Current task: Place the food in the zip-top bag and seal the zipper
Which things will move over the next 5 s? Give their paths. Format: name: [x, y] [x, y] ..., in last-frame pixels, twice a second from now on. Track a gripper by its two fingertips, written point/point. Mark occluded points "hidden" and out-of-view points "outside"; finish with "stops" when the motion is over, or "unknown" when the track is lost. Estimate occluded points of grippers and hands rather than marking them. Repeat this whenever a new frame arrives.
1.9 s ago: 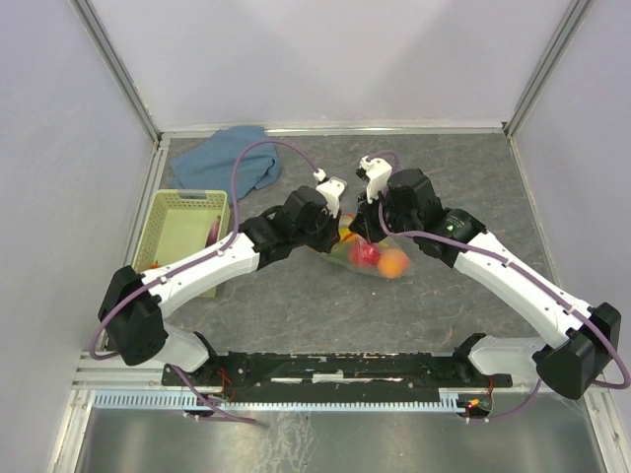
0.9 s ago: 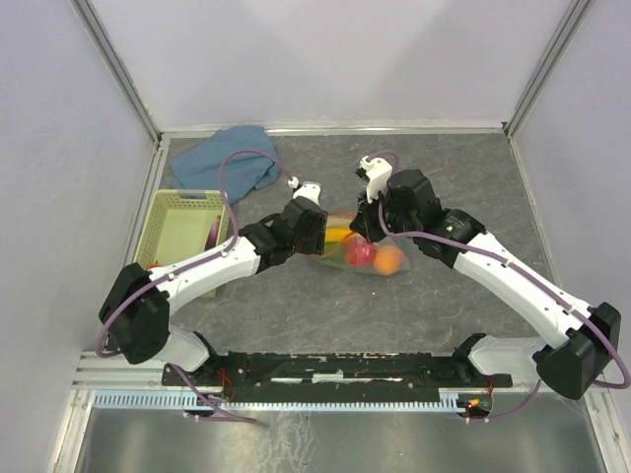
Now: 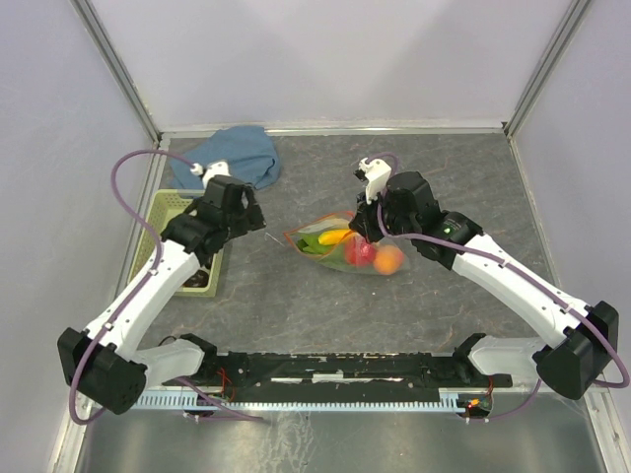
purple eggplant: [211, 243] [211, 243] [211, 243] [206, 243] [201, 243] [204, 244] [204, 243] [197, 232] [203, 211] [273, 208] [310, 233]
green leafy vegetable: [320, 247] [320, 248] [320, 248] [320, 248] [320, 248] [320, 248] [320, 248] [320, 248] [321, 248] [321, 248] [334, 251]
robot's left gripper: [228, 226]/[258, 216] [179, 243]/[206, 225] [190, 254]/[212, 239] [197, 254]/[218, 240] [180, 249]/[202, 236] [189, 255]/[211, 241] [197, 263]/[215, 253] [195, 255]/[208, 247] [203, 232]/[218, 225] [259, 233]/[274, 234] [287, 252]/[301, 260]
robot's right gripper: [351, 224]/[351, 224] [352, 227]/[352, 227] [355, 228]/[355, 228] [355, 228]/[355, 228] [354, 227]/[354, 227] [354, 228]/[354, 228] [354, 227]/[354, 227] [354, 227]/[354, 227] [356, 227]/[356, 227] [359, 226]/[359, 226] [367, 220]/[367, 220]

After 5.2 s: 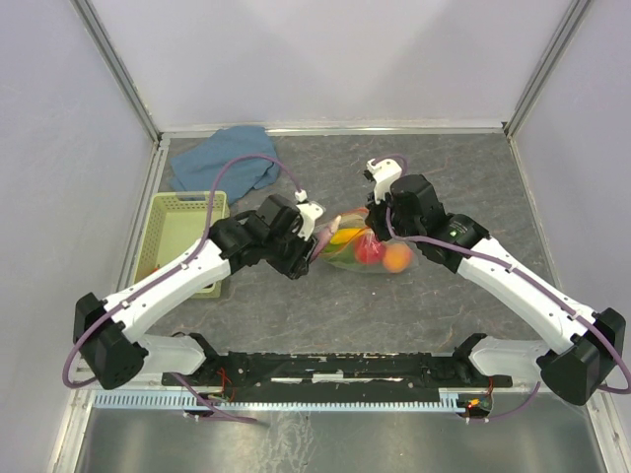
purple eggplant: [321, 241] [329, 242] [336, 237] [343, 239] [344, 240] [340, 242] [337, 244] [339, 244] [341, 244] [343, 243] [346, 241]
green leafy vegetable: [338, 251] [340, 253] [340, 255] [340, 257] [340, 257] [338, 257] [336, 256] [335, 257] [334, 258] [331, 259] [327, 260]
robot's left gripper: [294, 262]/[306, 271] [297, 254]/[308, 265] [303, 253]/[313, 266] [309, 248]/[319, 261] [308, 239]/[326, 260] [292, 249]/[319, 260] [309, 258]/[324, 259] [323, 251]/[331, 252] [315, 248]/[333, 249] [315, 259]/[327, 260] [328, 249]/[339, 252]
robot's right gripper: [368, 219]/[368, 219] [366, 220]/[366, 220] [363, 223]/[363, 223] [362, 220]/[362, 220] [359, 223]/[359, 223] [358, 224]/[358, 224] [357, 225]/[357, 225] [355, 226]/[355, 226] stops

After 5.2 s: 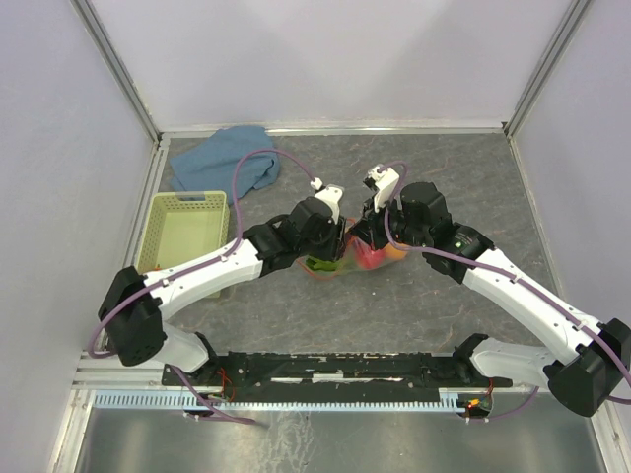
light green basket: [182, 244] [182, 244] [182, 244] [182, 244] [182, 244] [182, 243] [184, 242] [186, 240] [191, 243] [195, 245] [199, 246]
dark round plum: hidden hidden hidden hidden [200, 280] [199, 278] [200, 277] [201, 277] [205, 281] [209, 285] [217, 282]
small red tomato: [156, 279] [156, 279] [156, 279] hidden hidden hidden hidden hidden hidden [167, 280] [170, 280]
green leafy vegetable: [325, 261] [324, 258] [324, 254] [321, 252] [317, 250] [317, 251] [318, 252] [318, 253] [320, 255] stops
robot's left gripper: [333, 244]/[344, 248] [328, 238]/[347, 243] [308, 235]/[334, 238] [232, 232]/[263, 221] [183, 250]/[211, 230] [180, 283]/[204, 261] [186, 279]/[208, 257] [189, 253]/[212, 230] [188, 281]/[211, 260] [197, 288]/[218, 270] [206, 280]/[217, 269]
robot's right gripper: [350, 230]/[350, 230] [351, 231]/[351, 231] [356, 225]/[356, 225] [358, 224]/[358, 224] [358, 225]/[358, 225] [358, 228]/[358, 228] [358, 228]/[358, 228] [362, 230]/[362, 230] stops

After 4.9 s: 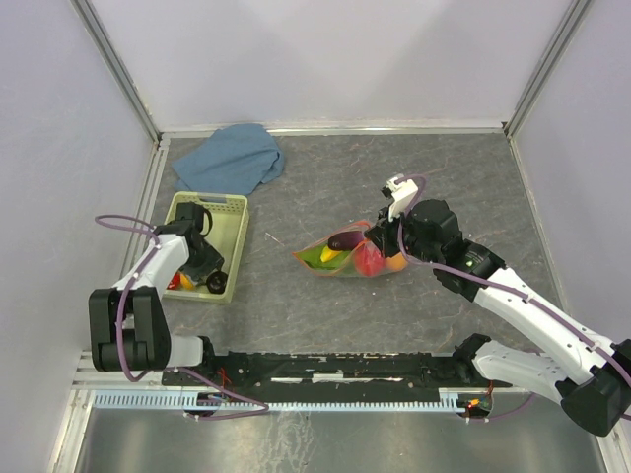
light green basket: [199, 246] [199, 246] [200, 248] [204, 253] [211, 253] stops
small yellow-orange fruit: [188, 281] [196, 281] [204, 282] hidden hidden [209, 258] [213, 255] [216, 254] [218, 256] [230, 247] [271, 236]
dark round plum: [217, 282] [216, 284] [217, 287] [224, 289] [239, 286] [246, 284] stops
small red tomato: [170, 280] [172, 281] [174, 284] [178, 288] [191, 290] [198, 291] stops
robot's left gripper: [205, 282]/[217, 271] [201, 282]/[219, 265] [202, 290]/[223, 272] [216, 297]/[235, 282] [230, 275]/[248, 262] [217, 263]/[241, 247] [203, 258]/[227, 243] [204, 259]/[227, 245] [209, 259]/[225, 248] [215, 250]/[231, 238] [266, 233]/[283, 227]

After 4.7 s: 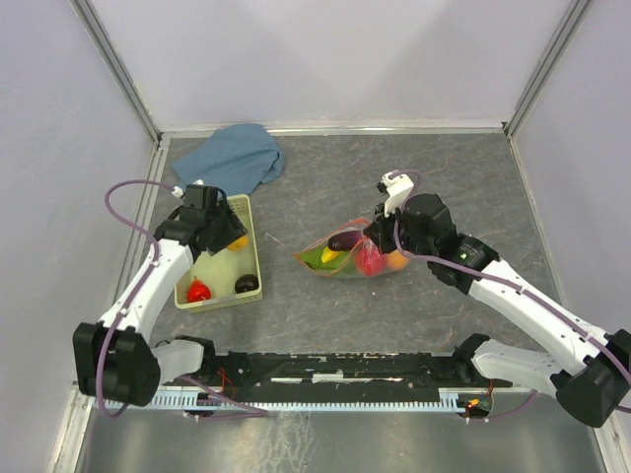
small yellow-orange fruit: [237, 240] [291, 234] [325, 240] [338, 244] [340, 260] [338, 260] [336, 263] stops
robot's left gripper: [229, 243]/[246, 232] [282, 230]/[299, 227] [328, 243]/[344, 247] [331, 244]/[349, 248] [334, 258]/[353, 264] [330, 256]/[355, 264] [306, 255]/[334, 259] [255, 264]/[284, 256] [225, 275]/[250, 261] [233, 290]/[257, 278] [236, 293]/[258, 282]

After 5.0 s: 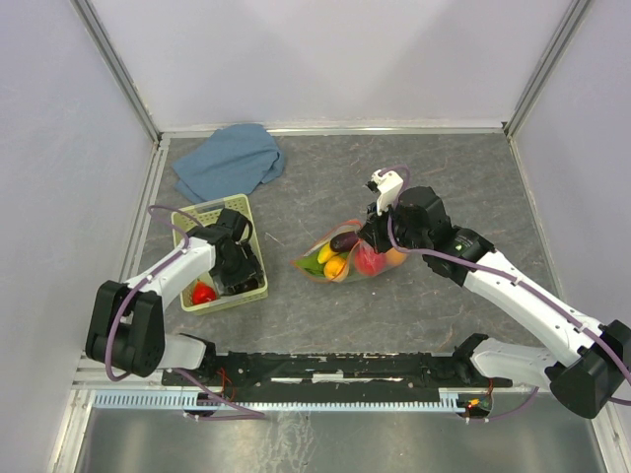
dark round plum: [246, 283] [250, 277] [271, 256] [318, 254] [334, 251] [348, 246] stops
robot's left gripper: [236, 293]/[258, 282] [235, 283]/[255, 273] [256, 257]/[275, 249] [306, 251]/[325, 252] [324, 247]/[343, 250] [343, 245]/[362, 248] [347, 245]/[370, 249] [339, 242]/[365, 246] [306, 247]/[335, 250] [247, 260]/[278, 252] [208, 279]/[237, 264]

